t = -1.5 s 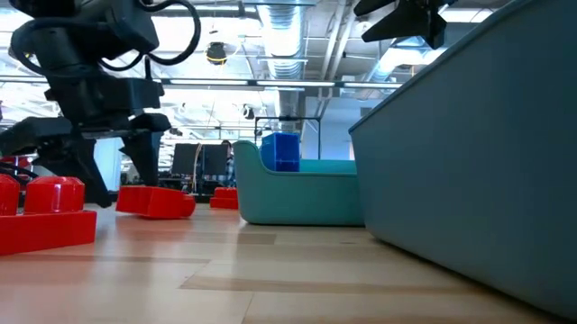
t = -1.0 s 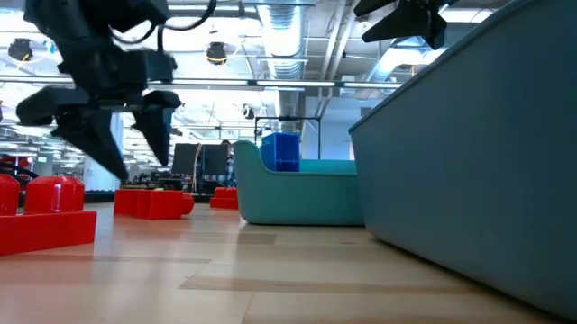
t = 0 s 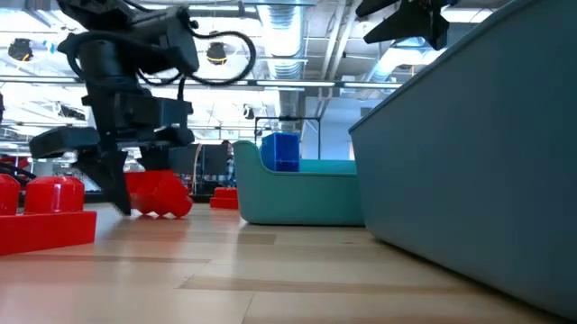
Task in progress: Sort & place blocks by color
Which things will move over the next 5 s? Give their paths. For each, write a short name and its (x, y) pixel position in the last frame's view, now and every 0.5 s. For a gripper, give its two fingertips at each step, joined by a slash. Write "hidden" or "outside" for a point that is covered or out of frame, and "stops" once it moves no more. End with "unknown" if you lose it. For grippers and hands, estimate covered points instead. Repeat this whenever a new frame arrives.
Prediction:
red toy block: (155, 193) (160, 108) (165, 23) (179, 4) (204, 4) (219, 4) hidden hidden hidden hidden hidden
robot's left gripper: (161, 206)/(131, 216) (184, 131)/(171, 134) outside outside outside outside (249, 32)/(237, 12) (245, 58)/(239, 39) stops
robot's right gripper: (359, 20)/(368, 47) (359, 20)/(368, 47) outside outside outside outside outside outside outside/(465, 12) (469, 58)/(467, 122) (400, 23)/(407, 89)

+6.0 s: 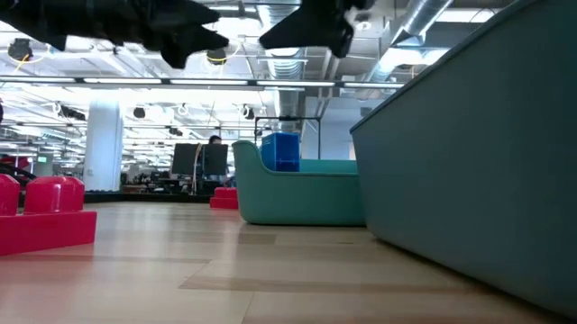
red toy block: (41, 217) (41, 217) (41, 217) (41, 217) (41, 217) (41, 217) (41, 217) (32, 215) (22, 212) (12, 210) (12, 210)
robot's left gripper: (229, 43)/(221, 22) (210, 39)/(193, 14) (198, 65)/(180, 33) (182, 85)/(158, 44) (191, 110)/(179, 76) (154, 168)/(152, 133) (72, 176)/(69, 151) (64, 235)/(65, 245) (90, 225)/(90, 226) (94, 142)/(95, 138) (13, 174)/(19, 163)
robot's right gripper: (258, 5)/(267, 55) (211, 24)/(224, 70) outside outside/(291, 2) outside/(310, 5) outside/(315, 7) outside outside outside stops

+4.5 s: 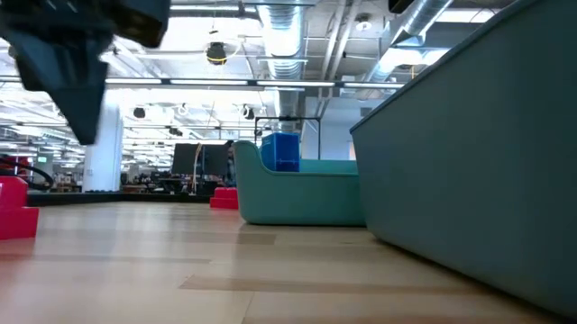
red toy block: (12, 210) (12, 210) (12, 210) (32, 201) (131, 159) (188, 101) (245, 42) (266, 25) (269, 15) (267, 13) (269, 19)
robot's left gripper: (94, 142)/(95, 138) (13, 174)/(19, 163) outside outside (166, 149)/(172, 145) (278, 2)/outside (286, 13)/outside (289, 19)/(291, 2) (291, 8)/outside (290, 8)/outside (288, 43)/outside
robot's right gripper: outside outside outside outside outside outside outside/(300, 9) outside/(269, 12) outside/(266, 24) outside/(267, 16) outside/(267, 20)

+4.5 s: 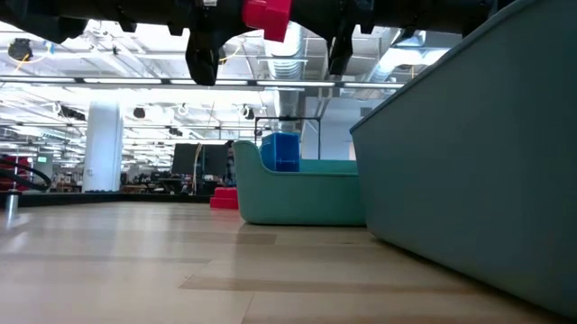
red toy block: (267, 13) (269, 19) (271, 25) (362, 19) (452, 12) (506, 8) hidden hidden hidden hidden hidden
robot's left gripper: (290, 8)/outside (288, 43)/outside (254, 67)/(260, 14) (216, 25)/outside (208, 31)/outside (209, 24)/outside (222, 30)/outside (230, 36)/outside (230, 37)/outside (229, 38)/outside (229, 43)/(226, 1)
robot's right gripper: outside/(267, 16) outside/(267, 20) outside/(267, 22) outside outside outside/(519, 44) outside/(491, 58) outside outside outside outside

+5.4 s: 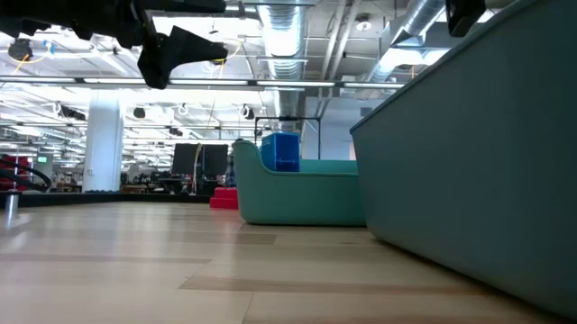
robot's left gripper: (227, 50)/(226, 10) (227, 54)/(228, 16) (225, 54)/(229, 23) (225, 53)/(229, 21) (223, 49)/(223, 12) (223, 49)/(223, 12) (225, 46)/(224, 8) (236, 14)/outside (239, 1)/outside (223, 43)/outside (91, 52)/outside
robot's right gripper: outside outside outside/(456, 1) outside outside outside outside (437, 76)/(445, 90) (347, 134)/(354, 143) (323, 117)/(334, 140) (332, 11)/(333, 48)

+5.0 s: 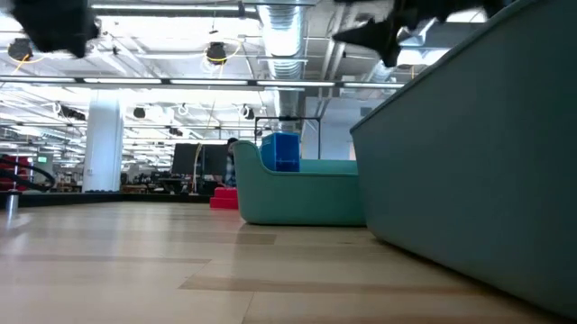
small orange block: hidden hidden hidden hidden (136, 91) (190, 104) (280, 127) hidden hidden hidden hidden
robot's left gripper: (91, 52)/outside outside outside outside outside (255, 64)/(258, 49) (289, 133)/(298, 123) (264, 130)/(273, 128) (225, 161)/(223, 165) (221, 199)/(214, 206) (216, 209)/(214, 211)
robot's right gripper: (332, 11)/(333, 48) outside outside outside outside outside outside outside outside outside/(375, 5) outside/(375, 12)

